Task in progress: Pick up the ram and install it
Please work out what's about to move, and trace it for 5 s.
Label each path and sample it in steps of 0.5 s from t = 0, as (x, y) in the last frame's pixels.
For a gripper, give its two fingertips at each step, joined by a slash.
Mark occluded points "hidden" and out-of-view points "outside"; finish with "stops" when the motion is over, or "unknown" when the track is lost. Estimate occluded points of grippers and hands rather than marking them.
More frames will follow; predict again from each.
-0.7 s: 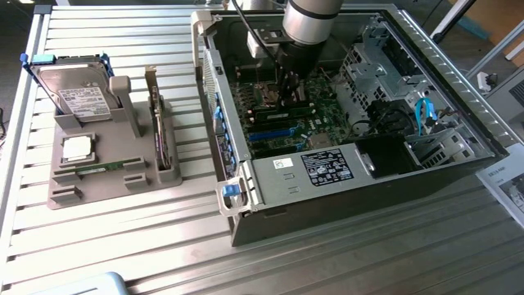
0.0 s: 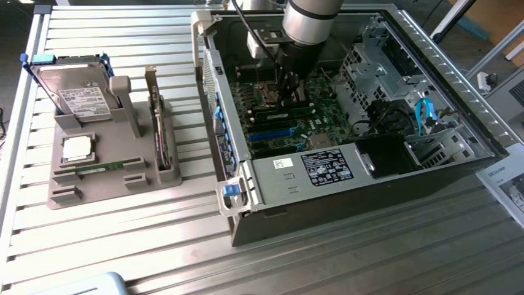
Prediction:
gripper: (280, 109)/(280, 109) (280, 109)/(280, 110) (280, 109)/(280, 110) (280, 109)/(280, 110) (281, 106)/(281, 107) (283, 102)/(283, 103) (285, 94)/(285, 95) (286, 89)/(287, 90) stops

